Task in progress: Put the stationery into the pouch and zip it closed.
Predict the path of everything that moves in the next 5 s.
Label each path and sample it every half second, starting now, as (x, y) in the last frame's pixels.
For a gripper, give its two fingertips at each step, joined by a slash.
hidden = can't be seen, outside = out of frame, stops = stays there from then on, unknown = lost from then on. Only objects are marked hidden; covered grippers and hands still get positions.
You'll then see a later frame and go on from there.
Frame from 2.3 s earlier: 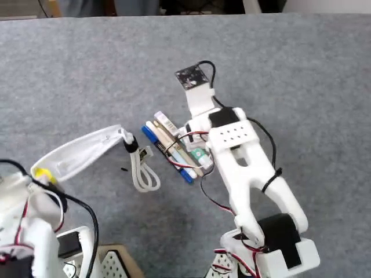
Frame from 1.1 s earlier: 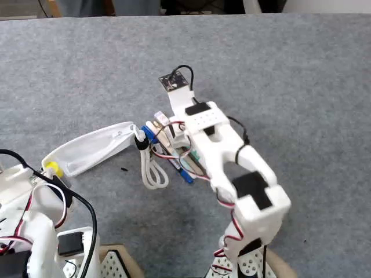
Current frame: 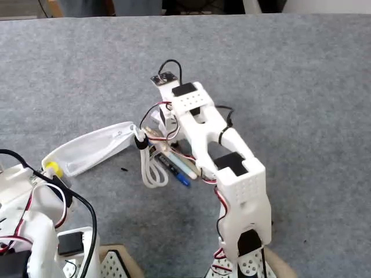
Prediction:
green and white glue stick: (195, 146) (195, 144) (196, 141) (195, 135) (136, 123) (91, 132) (77, 133) (82, 130) stops
right gripper: (181, 137)/(195, 130) (184, 135)/(197, 129) (186, 129)/(197, 125) (185, 120)/(197, 115) (118, 122)/(137, 105) (67, 133)/(81, 110) (53, 134)/(66, 110) (60, 127)/(76, 105) (62, 124)/(83, 95) (62, 124)/(76, 104) (62, 124)/(75, 105)

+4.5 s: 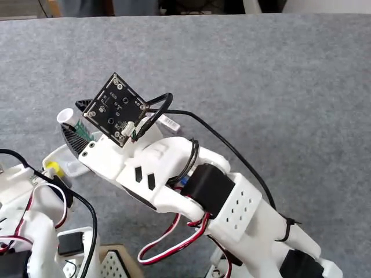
green and white glue stick: (81, 130) (81, 130) (80, 131) (79, 131) (81, 138) (82, 144) (77, 145) (70, 148) (65, 157) (76, 160) (99, 156)
right gripper: (62, 124)/(76, 104) (62, 124)/(75, 105) (60, 119)/(65, 112) (63, 122)/(83, 97) (64, 138)/(93, 105) (62, 147)/(89, 116) (56, 145)/(76, 120) (52, 143)/(68, 120) (54, 141)/(74, 112) (68, 138)/(90, 106) (143, 118)/(165, 102)

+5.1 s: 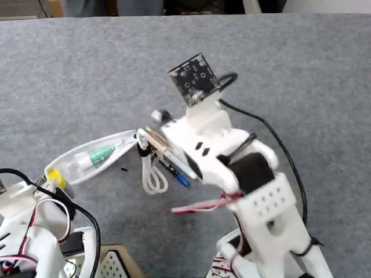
beige and gold pen: (175, 153) (175, 153) (176, 153) (178, 153) hidden hidden (177, 145) (176, 134) (158, 115) (115, 112) (85, 112)
blue and black marker: (163, 160) (163, 160) (163, 160) (163, 161) (161, 164) (159, 168) (159, 168) (159, 168) (159, 168) hidden hidden
pastel pink and blue pen: (168, 154) (168, 154) (168, 154) (167, 155) (164, 157) (161, 162) (162, 160) (158, 164) (151, 163) (141, 163) (135, 163)
right gripper: (162, 111)/(184, 101) (165, 138)/(183, 127) (157, 143)/(174, 132) (152, 149)/(168, 137) (155, 147)/(167, 138) (159, 143)/(166, 138) (159, 130)/(166, 125) (157, 110)/(164, 105) (137, 89)/(145, 82) (94, 98)/(103, 86) (64, 107)/(74, 91)

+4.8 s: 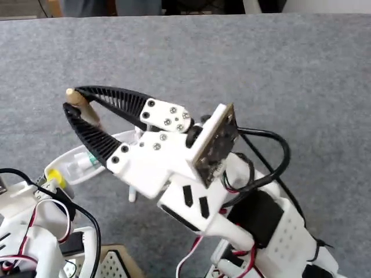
beige and gold pen: (86, 110) (83, 116) (80, 121) (78, 123) (72, 118) (71, 118) (76, 133) (85, 161) (87, 166) stops
right gripper: (65, 105)/(75, 89) (61, 110)/(71, 94) (58, 116)/(67, 100) (52, 116)/(62, 100) (51, 113)/(61, 97) (51, 113)/(61, 97) (56, 113)/(71, 91) (65, 112)/(90, 80) (130, 112)/(154, 94) (160, 114)/(180, 105) (157, 118)/(173, 108)

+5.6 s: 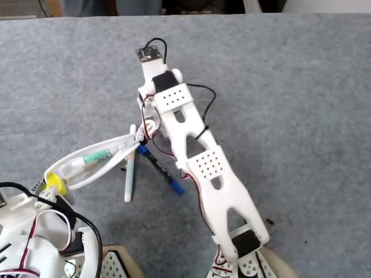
lilac eraser with barcode: hidden hidden hidden (98, 144) (94, 138) (86, 136) (88, 141) (90, 140) (88, 142) (79, 133) (93, 153)
right gripper: (154, 122)/(163, 112) (124, 130)/(135, 117) (95, 138)/(107, 121) (72, 143)/(85, 125) (73, 136)/(85, 122) (64, 131)/(74, 118) (67, 137)/(77, 125) (70, 134)/(88, 111) (69, 136)/(78, 125) (57, 124)/(67, 113) (80, 139)/(85, 131)

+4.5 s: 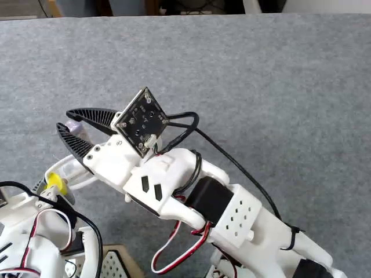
translucent white zipper pouch: (91, 162) (91, 162) (91, 162) (79, 162) (71, 162) (63, 162) (55, 162) stops
green and white glue stick: (94, 158) (94, 159) (95, 159) (83, 159) (74, 160) (65, 162) (55, 164) stops
beige and gold pen: (85, 169) (85, 169) (85, 169) (74, 171) (66, 173) (59, 175) (51, 177) stops
lilac eraser with barcode: (79, 133) (93, 153) (100, 164) (88, 165) (79, 166) (71, 167) (63, 169) stops
blue and black marker: hidden hidden hidden (159, 168) (158, 168) (157, 168) (157, 168) (158, 160) (140, 118) (94, 114) (52, 131)
pastel pink and blue pen: (130, 163) (131, 163) (131, 163) (130, 163) (125, 164) (120, 164) (115, 164) (115, 164) (115, 164) hidden hidden
left gripper: (55, 177)/(60, 185) (55, 177)/(60, 185) (55, 177)/(60, 185) (43, 179)/(48, 187) (37, 181)/(43, 189) (31, 184)/(37, 191) (26, 186)/(31, 193) stops
right gripper: (57, 124)/(67, 113) (80, 139)/(85, 131) (110, 120)/(129, 96) (163, 114)/(174, 108) (155, 128)/(166, 121) (147, 142)/(157, 135) (139, 155)/(149, 148) (139, 143)/(148, 136) (119, 98)/(132, 89) (69, 102)/(81, 88) (24, 129)/(34, 111)

